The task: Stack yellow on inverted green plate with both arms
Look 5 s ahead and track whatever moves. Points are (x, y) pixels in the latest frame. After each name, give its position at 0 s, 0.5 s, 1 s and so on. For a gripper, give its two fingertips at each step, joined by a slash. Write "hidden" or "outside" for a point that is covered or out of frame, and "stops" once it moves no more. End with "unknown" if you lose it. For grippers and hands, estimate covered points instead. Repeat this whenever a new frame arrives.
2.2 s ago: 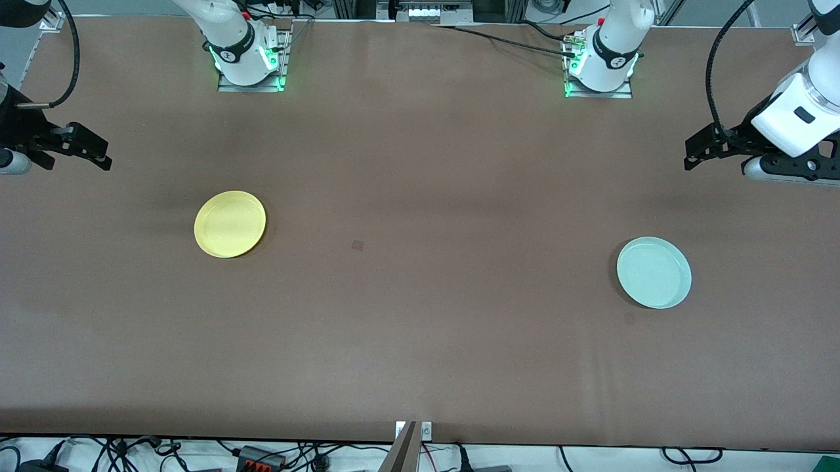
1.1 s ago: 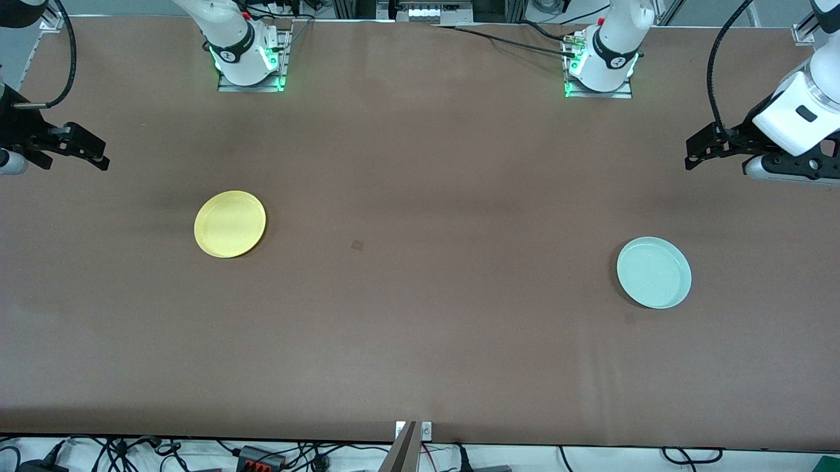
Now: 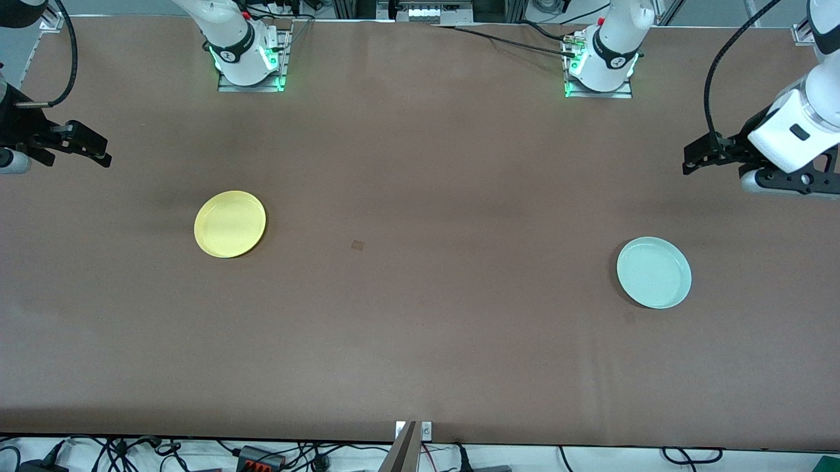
pale green plate: (654, 273) (654, 273) (654, 273) (654, 273) (654, 273) (654, 273) (656, 272) (659, 272) (630, 265) (586, 256) (543, 245)
robot's left gripper: (686, 170)/(738, 174) (702, 213)/(750, 214) (702, 248)/(743, 251) (694, 267)/(727, 273) (683, 274)/(709, 283) (678, 276)/(692, 281) (684, 279)/(685, 279) (692, 284)/(692, 284) (680, 272)/(681, 272) (629, 256)/(630, 257) (574, 232)/(575, 231)
robot's right gripper: (54, 161)/(106, 162) (56, 159)/(108, 160) (57, 158)/(109, 159) (59, 158)/(110, 159) (59, 158)/(110, 159) (59, 158)/(111, 159) (60, 158)/(111, 158) (57, 157)/(109, 159) (60, 158)/(112, 159) (101, 181)/(146, 181) (145, 208)/(184, 208)

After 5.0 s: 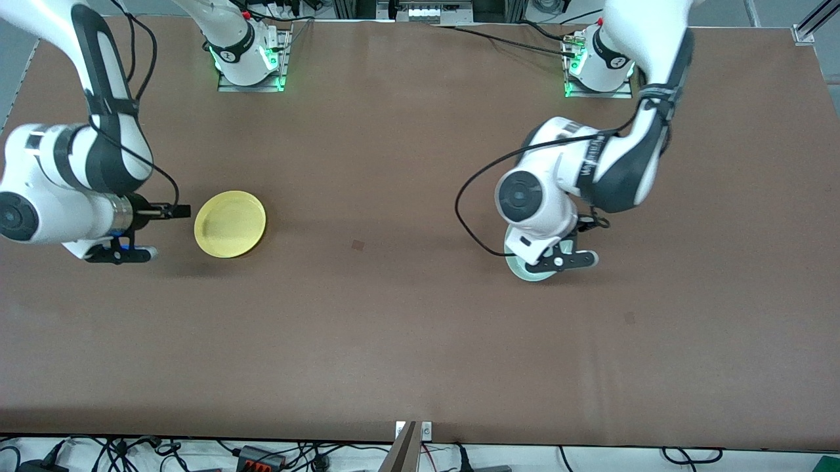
yellow plate: (230, 224) (230, 224) (230, 224) (230, 224) (231, 226) (232, 228) (228, 231) (242, 232) (278, 232) (341, 241) (404, 249)
pale green plate: (539, 244) (525, 241) (516, 238) (514, 237) (500, 244) (475, 258) (468, 261) stops
robot's left gripper: (572, 231)/(573, 230) (548, 221)/(549, 221) (537, 214)/(538, 214) (529, 212)/(536, 208) (492, 234)/(518, 223) (454, 257)/(483, 248) (429, 267)/(463, 260) (423, 263)/(459, 256) (491, 262)/(533, 258) (580, 269)/(626, 278) (648, 232)/(698, 237)
robot's right gripper: (148, 210)/(186, 210) (172, 226)/(202, 228) (178, 225)/(203, 228) (188, 224)/(206, 225) (196, 224)/(201, 224) (198, 223)/(198, 223) (184, 228)/(185, 228) (204, 231)/(205, 231) (225, 232)/(226, 232) (280, 233)/(281, 233) (363, 240)/(364, 240)

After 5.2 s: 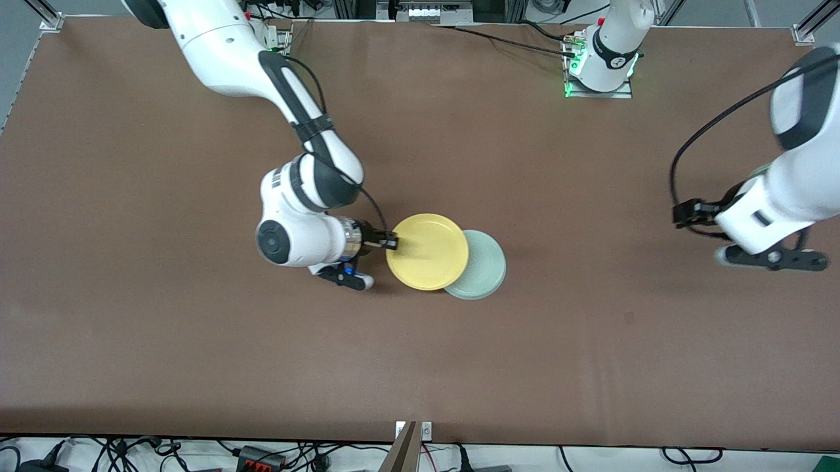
yellow plate: (427, 252) (451, 253) (467, 255) stops
robot's left gripper: (678, 224)/(731, 228) (692, 201)/(747, 209) (703, 157)/(759, 163) (719, 161)/(775, 164) (709, 168)/(762, 173) stops
robot's right gripper: (391, 237)/(392, 237) (432, 233)/(433, 233) (436, 239)/(437, 240) (439, 239)/(440, 239) (437, 239)/(443, 242) (430, 240)/(457, 251) (355, 235)/(391, 244) (223, 237)/(266, 240) (149, 239)/(194, 242) (51, 223)/(103, 228) (27, 193)/(83, 197)

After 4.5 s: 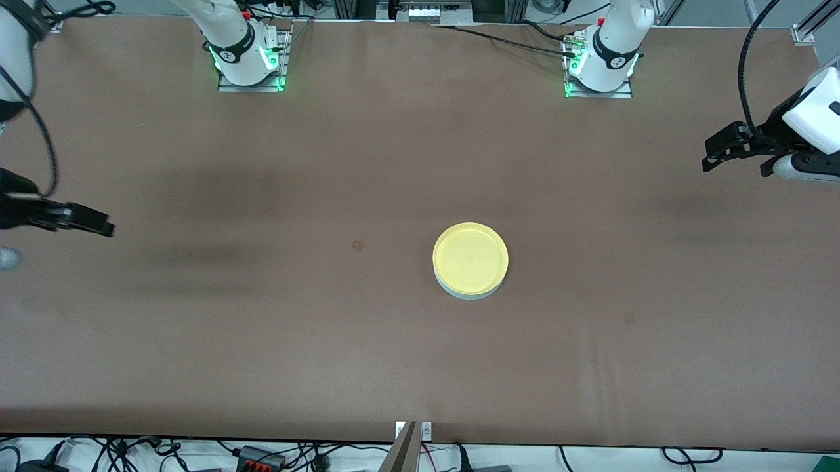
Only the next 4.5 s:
robot's right gripper: (61, 226)/(111, 231) (27, 193)/(83, 198) (46, 189)/(99, 193) (45, 166)/(99, 168) (53, 161)/(105, 163) (52, 153)/(104, 155) stops

